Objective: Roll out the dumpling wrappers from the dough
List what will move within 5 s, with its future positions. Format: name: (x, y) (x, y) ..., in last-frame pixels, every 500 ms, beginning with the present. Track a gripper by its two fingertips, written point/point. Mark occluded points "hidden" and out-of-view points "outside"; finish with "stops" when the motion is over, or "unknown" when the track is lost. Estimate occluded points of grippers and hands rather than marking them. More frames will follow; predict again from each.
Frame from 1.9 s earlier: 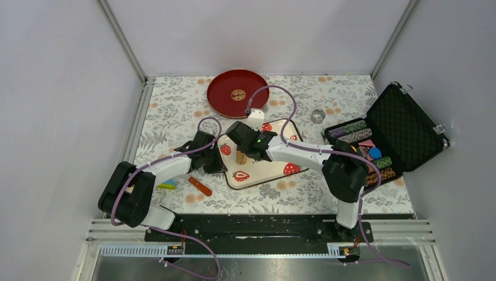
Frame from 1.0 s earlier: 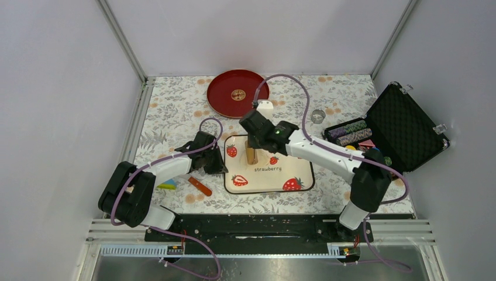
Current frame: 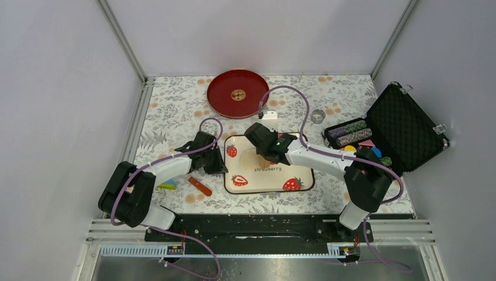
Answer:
wooden dough roller: (267, 156) (268, 156) (275, 157) (286, 153) (310, 150) (300, 134) (282, 111) (278, 112) (276, 116) stops
robot's right gripper: (263, 145)/(269, 145) (267, 145)/(273, 145) (275, 145)/(282, 146) (281, 148)/(288, 148) (311, 138)/(318, 140) (297, 123)/(304, 125) (280, 103)/(286, 105) (275, 104)/(286, 107) (288, 98)/(307, 100) (328, 98)/(340, 106) (321, 115)/(330, 121)

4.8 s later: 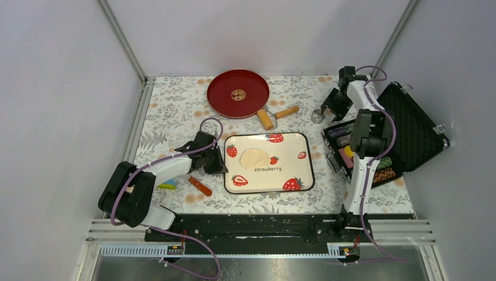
metal ring cutter: (318, 116) (318, 116) (318, 116) (315, 119) (312, 122) (308, 124) (308, 121) (303, 121) (274, 138) (253, 152) (251, 155)
robot's right gripper: (322, 114)/(332, 121) (322, 114)/(328, 119) (321, 118)/(327, 122) (321, 121)/(323, 122) (321, 123)/(321, 123) (311, 128)/(313, 129) (314, 125)/(314, 125) (315, 119)/(315, 119) (281, 141)/(281, 141) (259, 154)/(259, 154) (258, 155)/(258, 155)

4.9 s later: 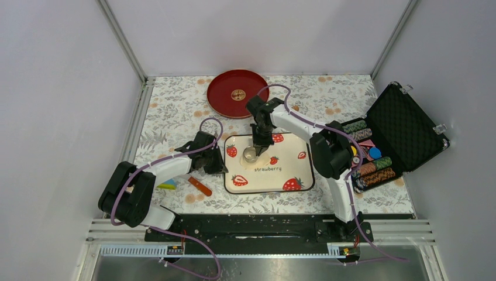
strawberry print tray: (269, 163) (269, 163) (270, 164) (275, 185) stops
pale flat dough: (255, 158) (255, 158) (256, 160) (261, 178) stops
metal ring cutter: (250, 154) (252, 157) (254, 160) (261, 177) stops
robot's left gripper: (225, 171)/(227, 171) (225, 171)/(227, 171) (226, 173)/(228, 173) (231, 188)/(232, 188) (222, 181)/(233, 180) (235, 169)/(244, 167) (241, 173)/(246, 172) (247, 177)/(251, 176) (248, 179)/(252, 178) (252, 179)/(253, 179) (253, 179)/(253, 179)
robot's right gripper: (258, 155)/(258, 155) (257, 158)/(263, 158) (256, 151)/(277, 150) (278, 158)/(301, 158) (282, 166)/(302, 166) (279, 171)/(293, 173) (278, 171)/(287, 173) (273, 170)/(278, 172) (266, 177)/(270, 178) stops

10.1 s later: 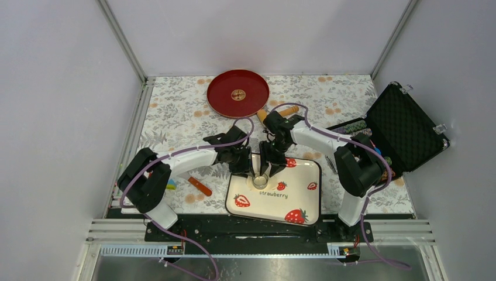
strawberry print tray: (274, 189) (274, 189) (274, 189) (274, 189) (274, 189) (274, 189) (274, 189) (274, 189) (276, 187) (278, 185) (280, 181)
robot's left gripper: (248, 176)/(254, 175) (248, 173)/(255, 172) (252, 179)/(254, 178) (254, 180)/(254, 179) (250, 180)/(254, 179) (248, 169)/(259, 168) (230, 174)/(239, 169) (225, 182)/(232, 179) (234, 180)/(235, 180) stops
robot's right gripper: (261, 175)/(269, 176) (263, 176)/(270, 177) (267, 182)/(269, 182) (267, 183)/(267, 183) (264, 182)/(271, 183) (261, 174)/(276, 176) (274, 178)/(288, 181) (273, 182)/(285, 186) (272, 182)/(278, 186) (276, 183)/(278, 183) (278, 177)/(279, 177)

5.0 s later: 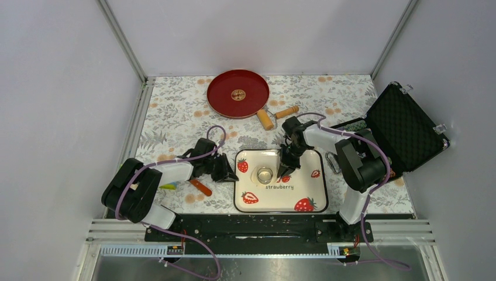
robot's right gripper: (278, 176)/(279, 177) (281, 173)/(282, 174) (280, 165)/(281, 165) (275, 160)/(283, 162) (272, 162)/(284, 166) (271, 163)/(279, 166) (271, 162)/(274, 164) (261, 156)/(262, 157) (263, 158)/(277, 161) (262, 163)/(272, 165) (261, 161)/(264, 162)

